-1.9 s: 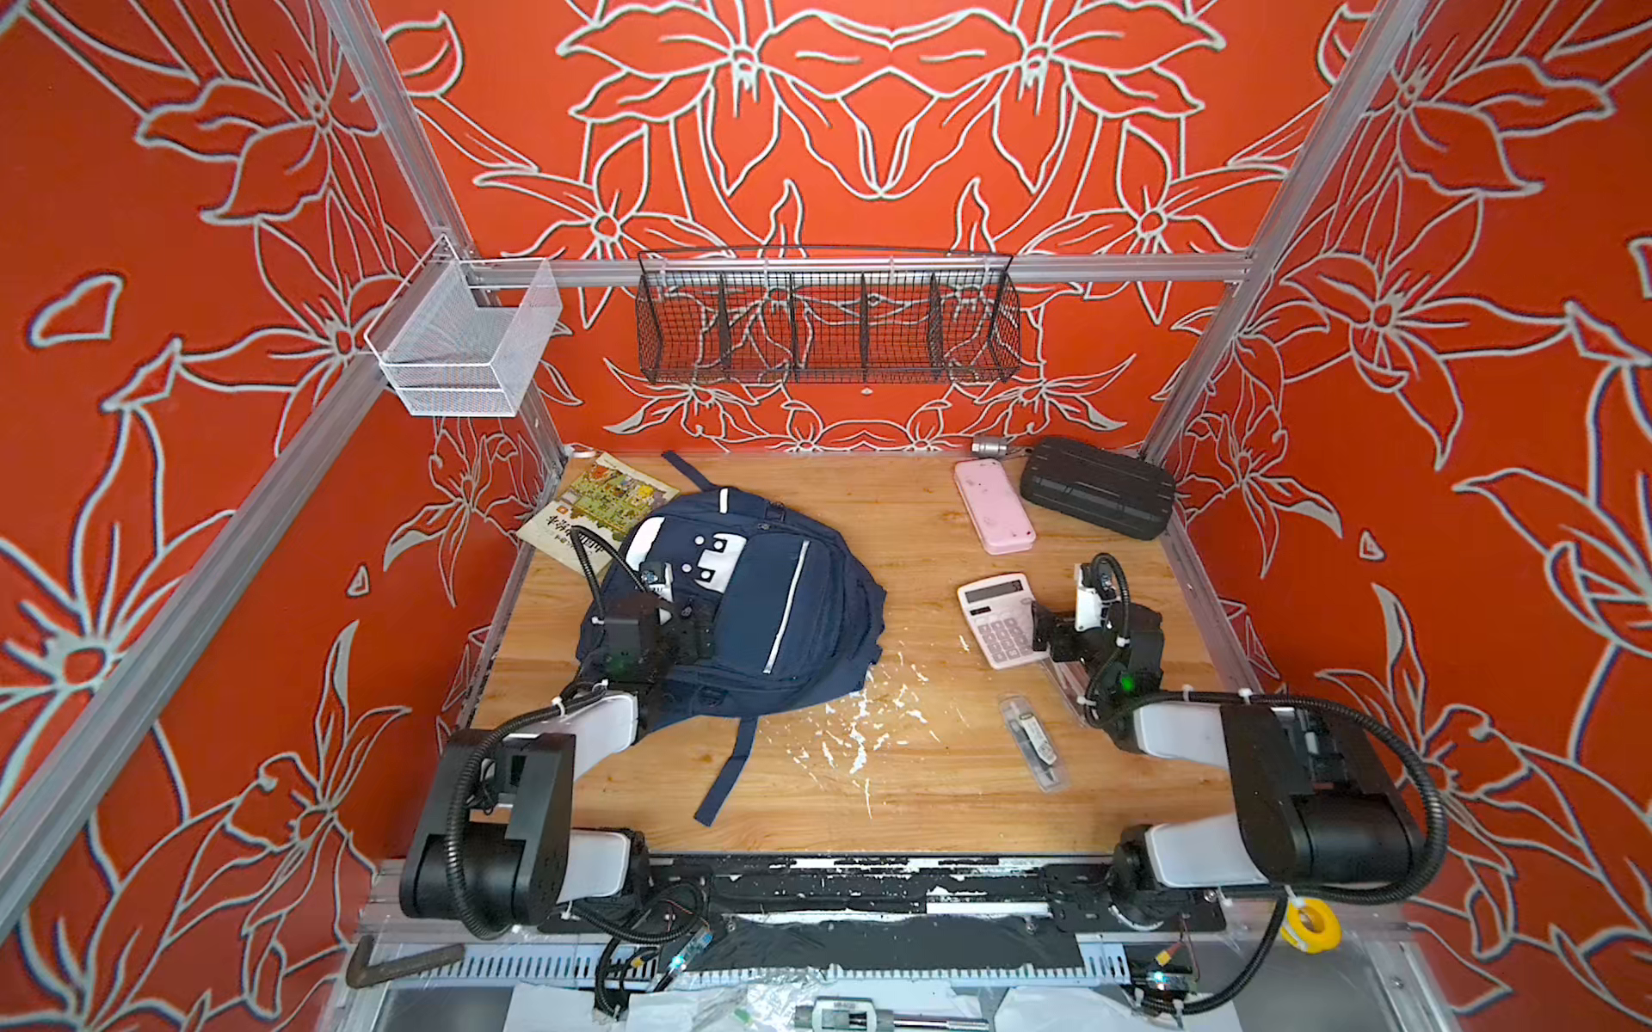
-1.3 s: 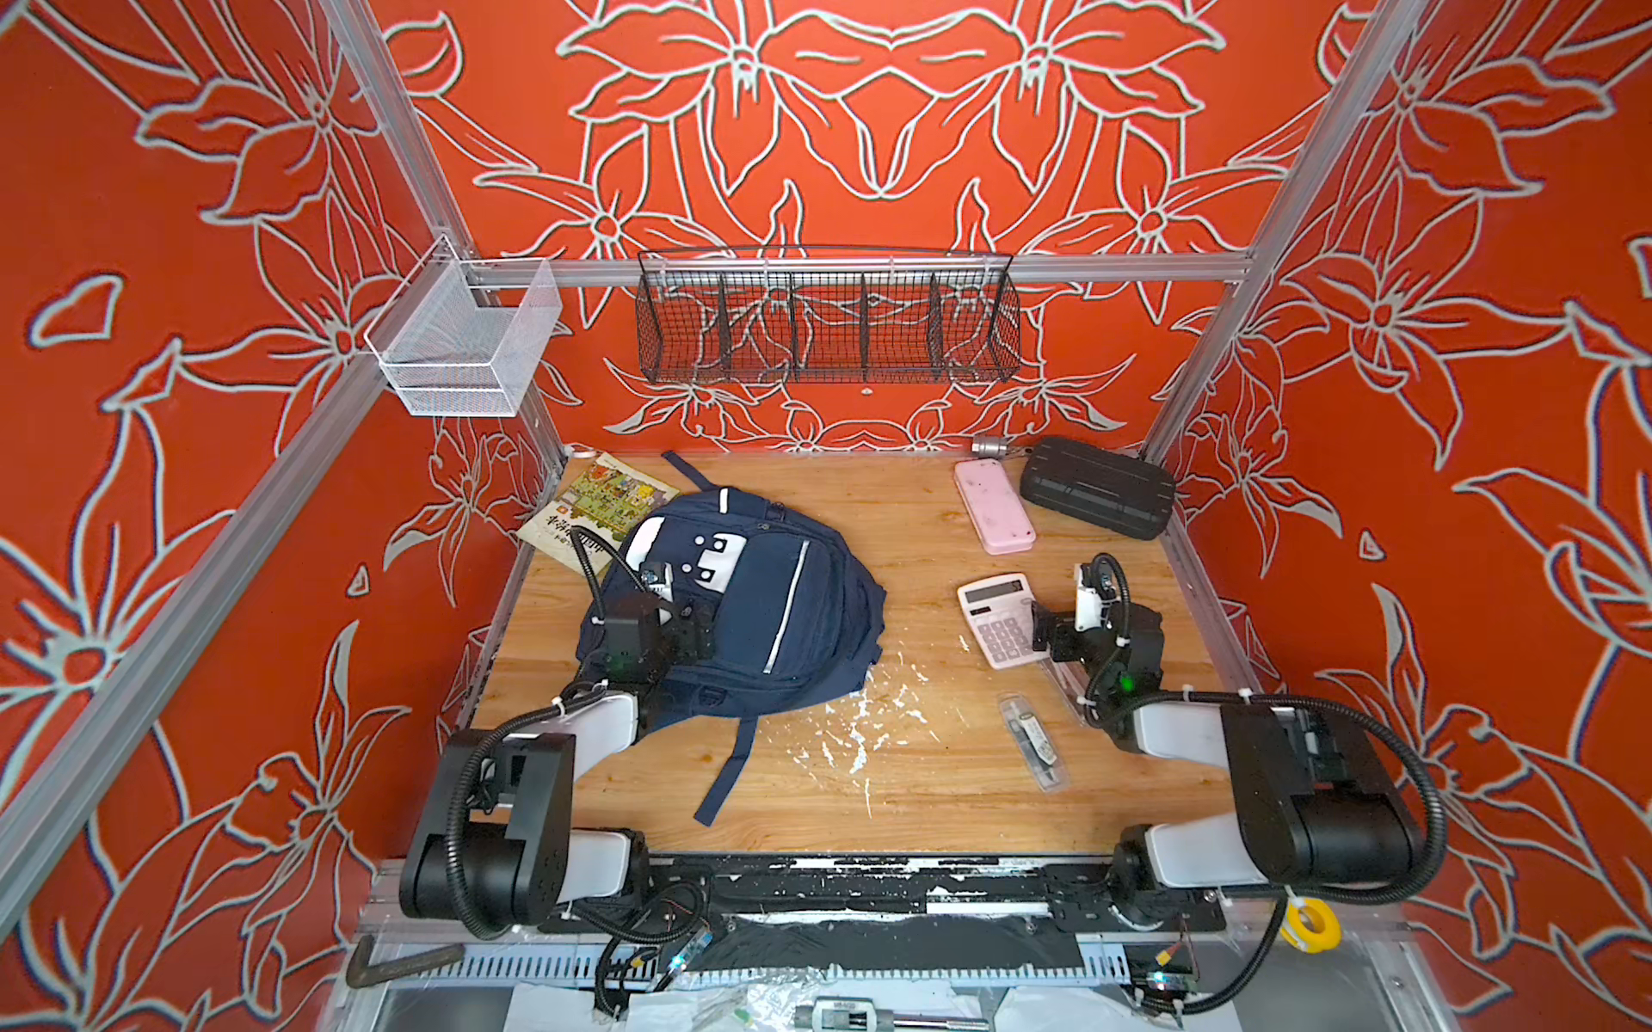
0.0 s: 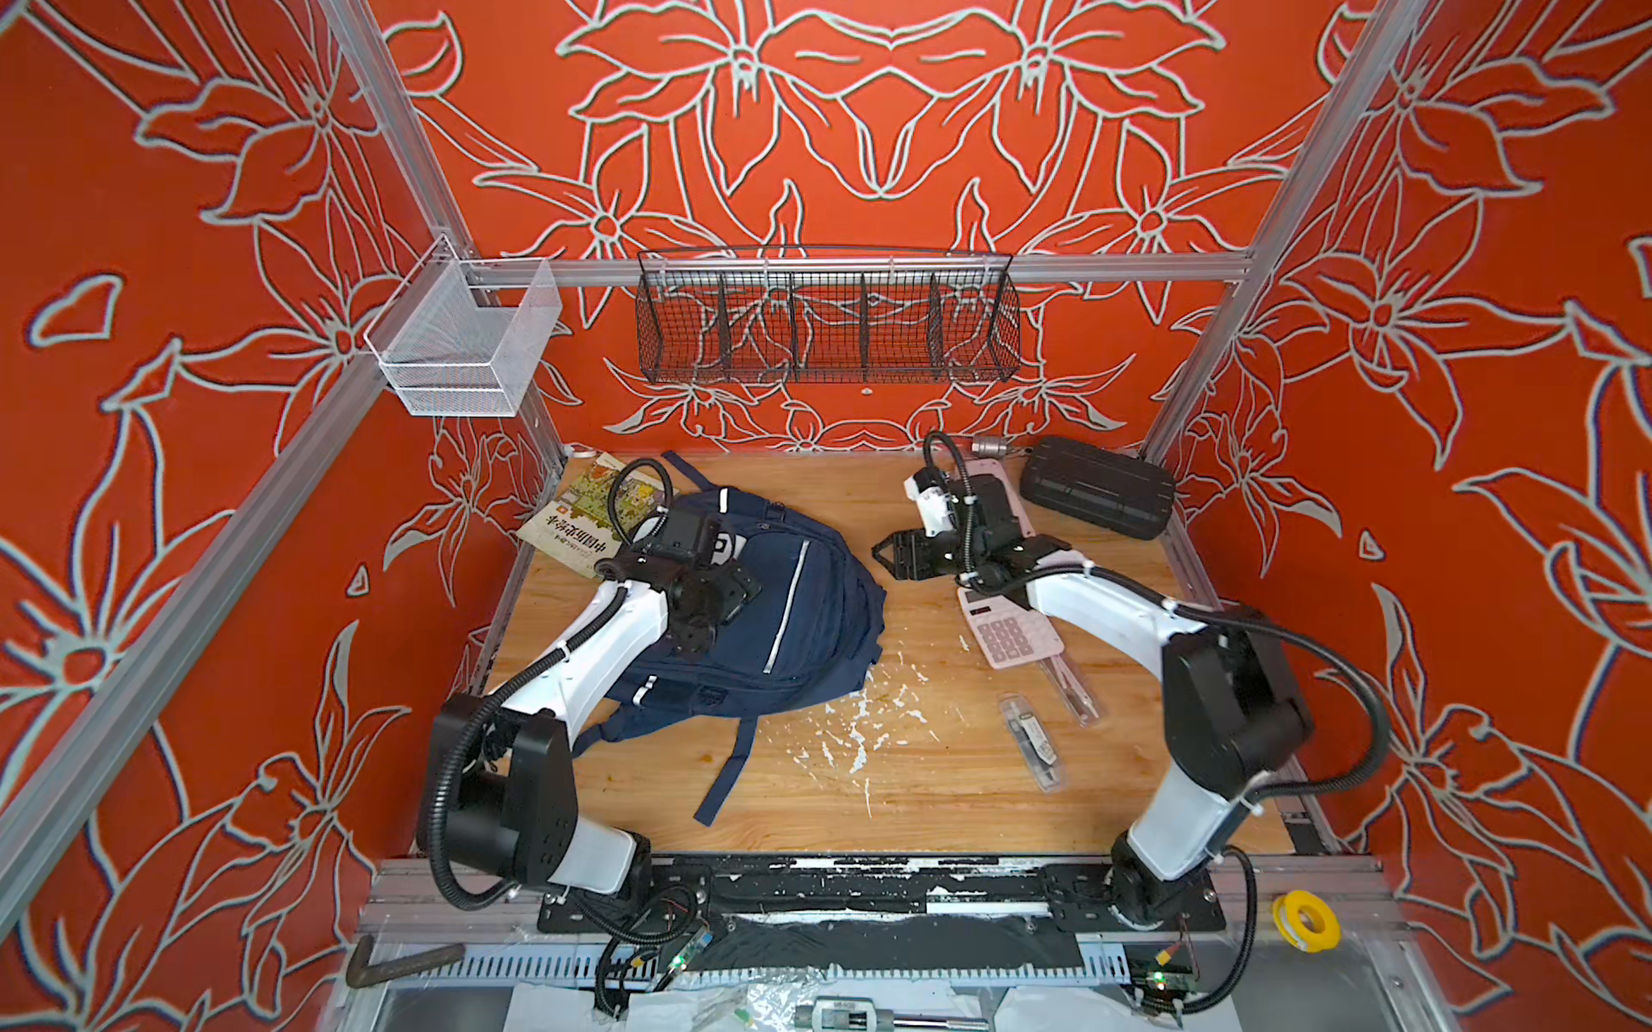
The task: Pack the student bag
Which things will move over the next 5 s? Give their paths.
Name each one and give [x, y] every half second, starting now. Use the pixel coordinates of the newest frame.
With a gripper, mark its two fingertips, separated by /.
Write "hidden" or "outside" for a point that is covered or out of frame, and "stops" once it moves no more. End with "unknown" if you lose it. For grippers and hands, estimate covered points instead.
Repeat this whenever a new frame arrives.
navy blue backpack: [741, 609] [741, 609] [762, 611] [800, 597] [791, 593] [787, 593] [787, 593] [784, 593] [771, 591] [764, 590] [777, 593]
left gripper: [749, 591]/[715, 622] [697, 694]/[674, 714] [709, 694]/[689, 712] [727, 615]/[715, 633] [732, 553]/[720, 569] [800, 555]/[777, 570] [878, 560]/[854, 568] [881, 588]/[861, 594] [874, 602]/[857, 608] [851, 592]/[839, 595] [830, 594]/[819, 596]
right gripper: [872, 547]/[893, 575] [853, 551]/[865, 573] [870, 575]/[878, 589] [900, 589]/[906, 602] [865, 611]/[870, 626] [872, 586]/[878, 617] [963, 593]/[976, 635] [963, 602]/[974, 642] [952, 614]/[970, 652] [919, 622]/[952, 659] [894, 618]/[930, 650]

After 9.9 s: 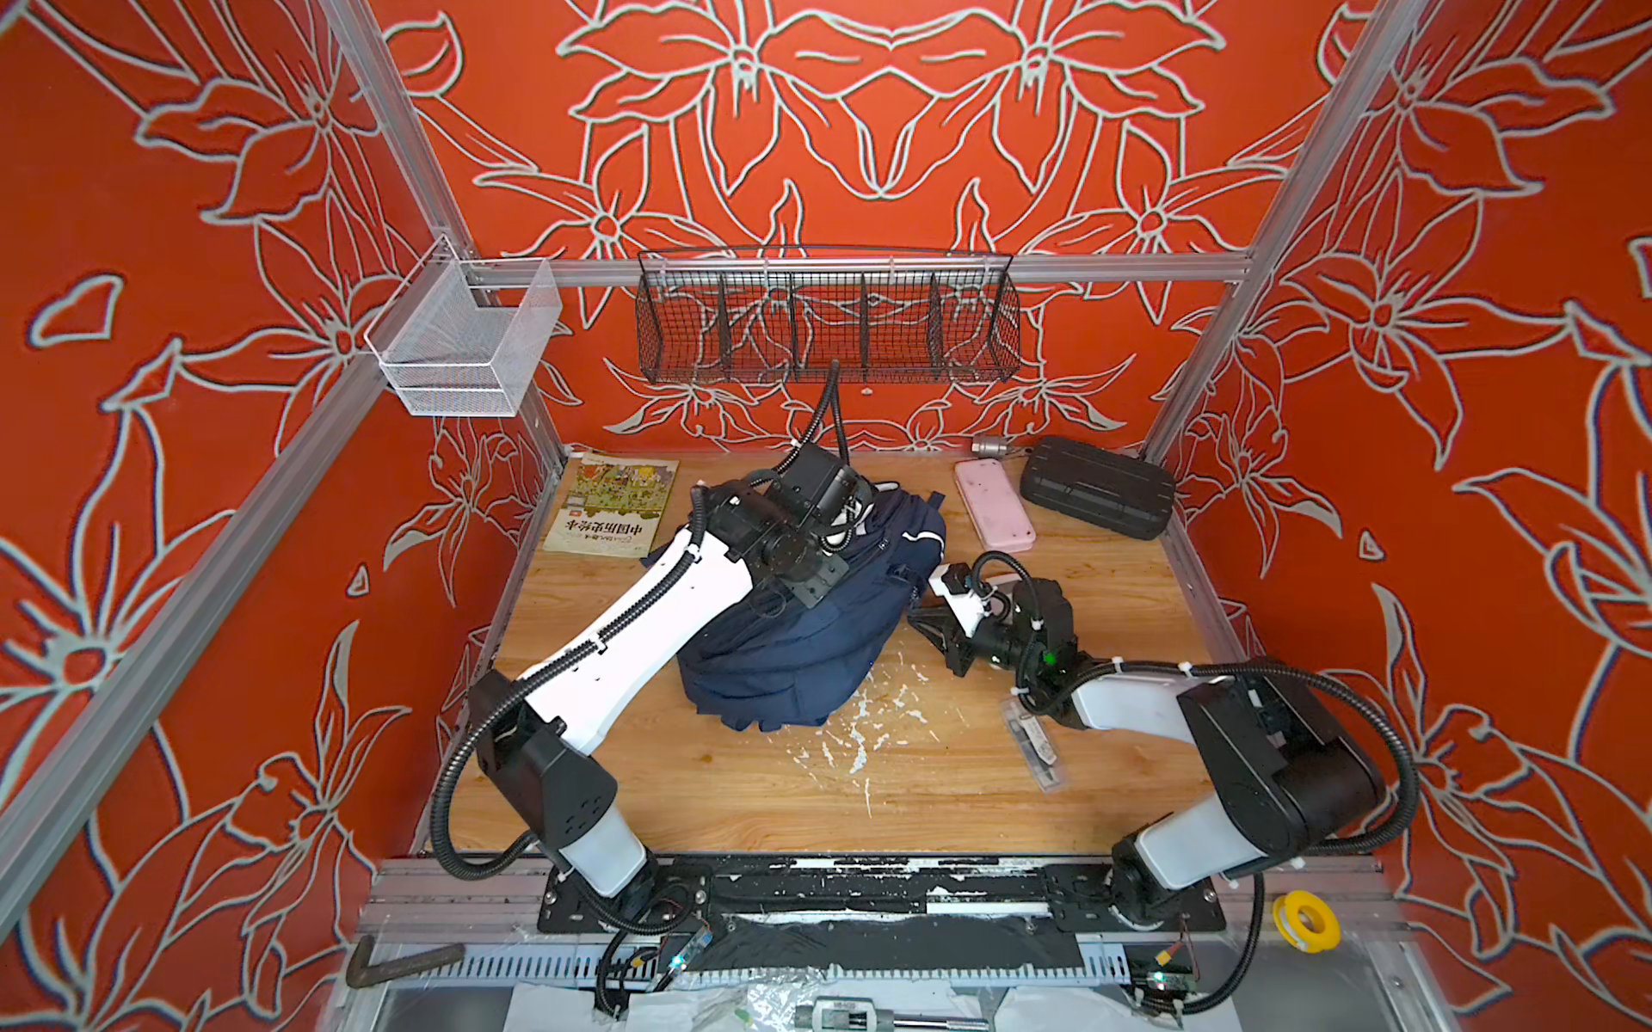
right gripper: [909, 614]/[927, 635] [911, 618]/[929, 639] [915, 625]/[933, 645] [920, 632]/[938, 650] [919, 633]/[936, 650] [916, 629]/[930, 645] [914, 622]/[925, 636] [915, 616]/[924, 627] [914, 614]/[921, 624] [911, 619]/[919, 632] [894, 660]/[909, 676]

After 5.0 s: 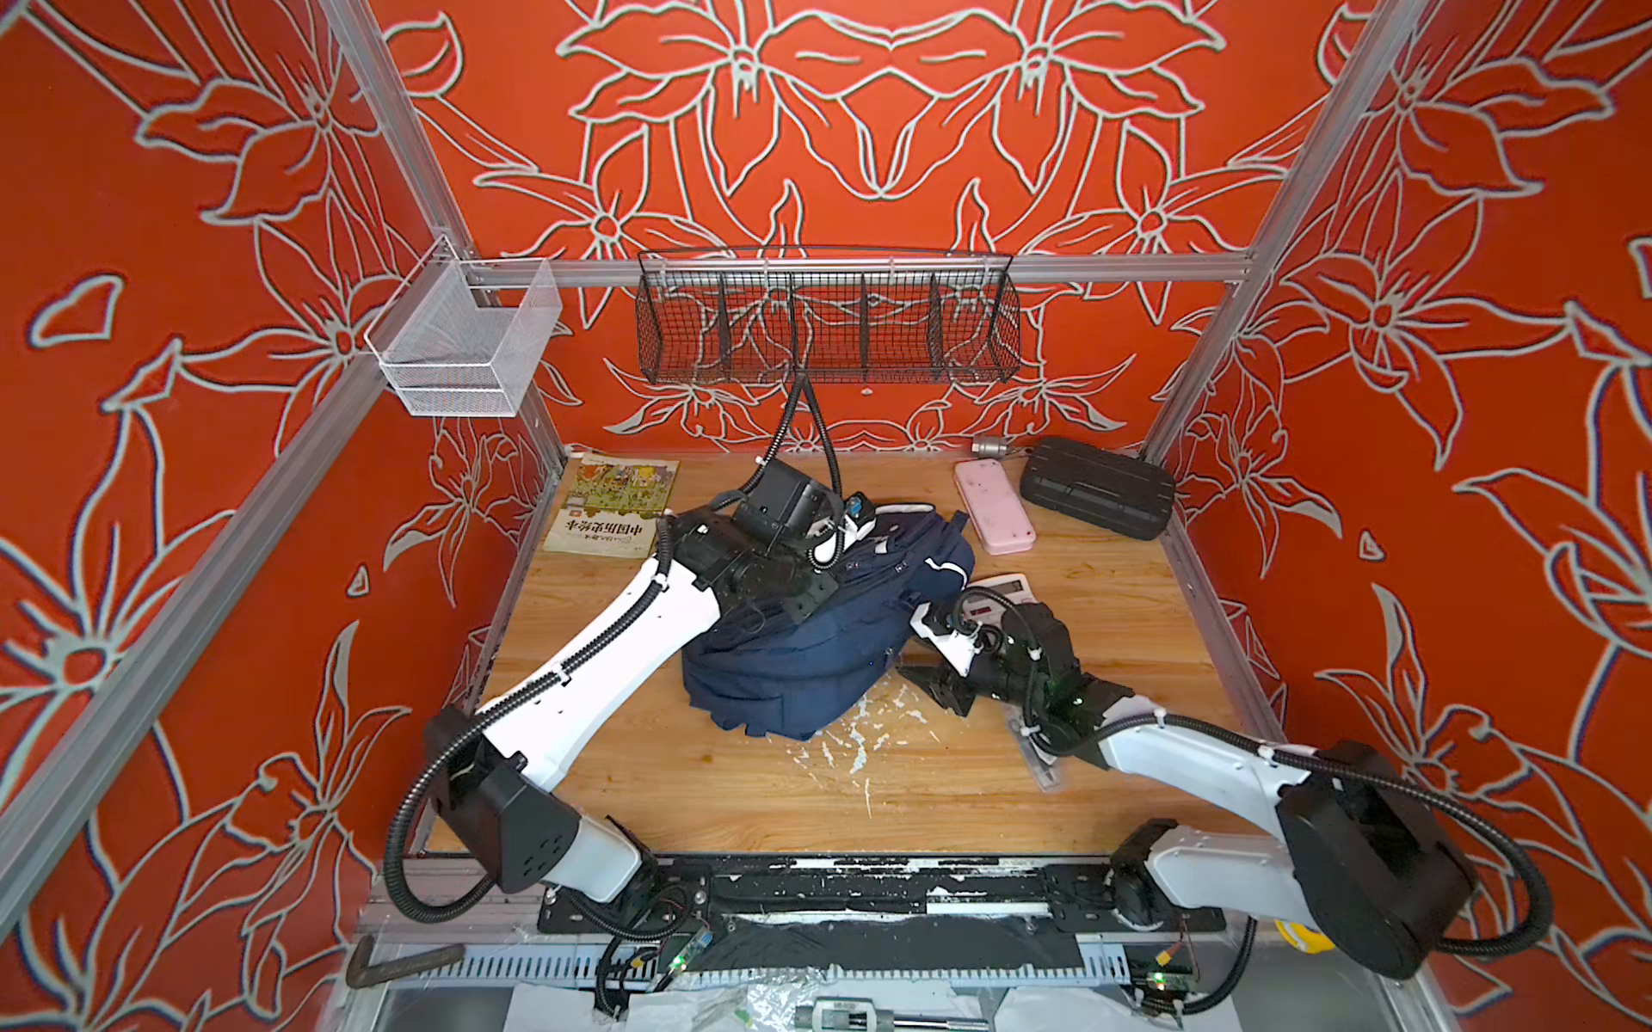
left gripper: [805, 614]/[795, 614] [795, 614]/[785, 614] [787, 614]/[777, 614] [798, 602]/[787, 602] [818, 591]/[808, 591] [837, 575]/[826, 577] [843, 563]/[832, 566] [841, 553]/[830, 556] [815, 562]/[796, 564] [812, 600]/[790, 604] [825, 628]/[807, 633]
right gripper: [893, 663]/[909, 679] [884, 657]/[897, 674] [876, 652]/[886, 669] [889, 623]/[897, 635] [904, 593]/[912, 604] [909, 603]/[916, 613] [881, 632]/[888, 643] [863, 646]/[871, 656] [880, 641]/[888, 651] [891, 635]/[898, 645] [891, 628]/[898, 639]

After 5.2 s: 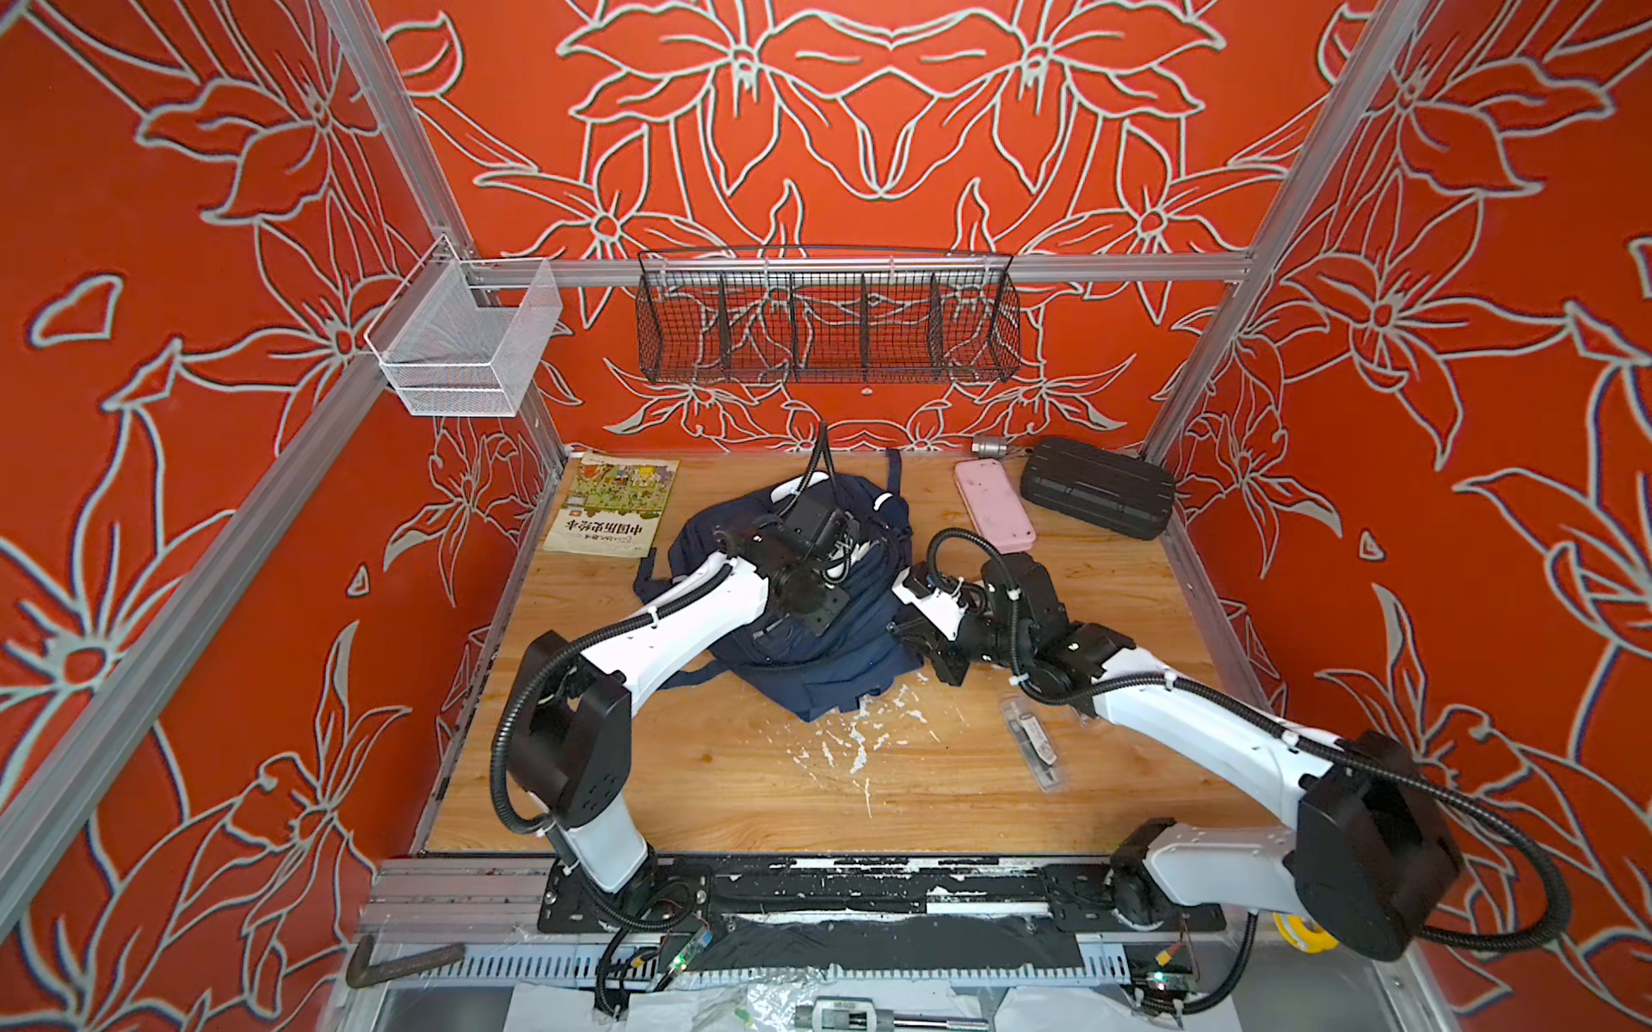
navy blue backpack: [800, 593] [799, 584] [797, 595] [781, 605] [771, 610] [769, 607] [767, 604] [755, 638] [749, 659] stops
left gripper: [829, 624]/[813, 630] [830, 589]/[819, 591] [821, 584]/[812, 585] [816, 566]/[808, 571] [808, 554]/[800, 562] [794, 552]/[786, 559] [780, 550]/[772, 557] [812, 529]/[798, 540] [840, 524]/[822, 535] [862, 542]/[843, 551] [885, 561]/[865, 566]
right gripper: [891, 624]/[898, 635] [877, 621]/[885, 631] [884, 602]/[892, 612] [880, 592]/[888, 602] [878, 586]/[886, 596] [879, 587]/[887, 597] [880, 588]/[888, 599] [885, 591]/[893, 602] [887, 598]/[894, 608] [884, 609]/[891, 618] [882, 620]/[887, 628]

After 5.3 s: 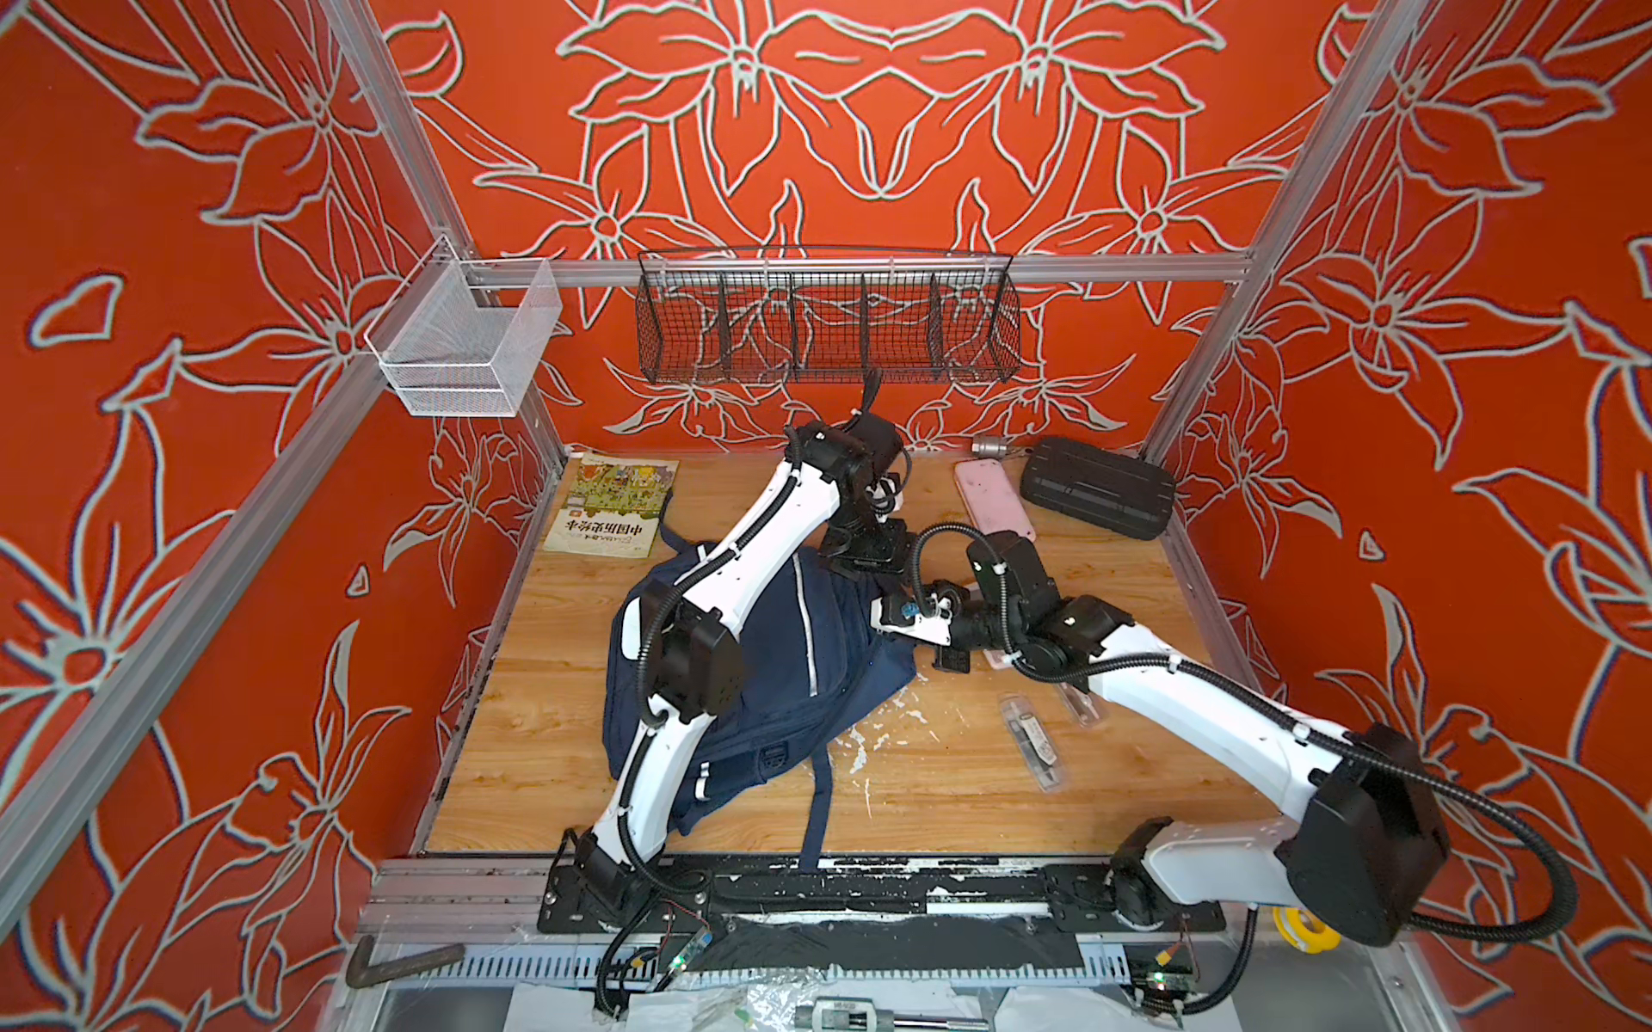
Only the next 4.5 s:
navy blue backpack: [751, 666] [753, 666] [757, 659] [761, 650] [774, 619] [769, 642] [769, 642] [769, 642] [761, 635] [783, 583]
left gripper: [898, 573]/[878, 575] [893, 587]/[878, 589] [883, 572]/[871, 574] [872, 534]/[862, 537] [870, 506]/[860, 511] [878, 506]/[854, 519] [870, 547]/[851, 555] [862, 588]/[847, 591] [821, 524]/[810, 529] [832, 494]/[823, 501]
right gripper: [880, 627]/[885, 635] [880, 641]/[885, 649] [875, 653]/[880, 660] [857, 660]/[862, 668] [823, 676]/[829, 684] [834, 684]/[839, 691] [836, 686]/[841, 694] [839, 689]/[844, 697] [839, 681]/[844, 689] [804, 655]/[810, 663]

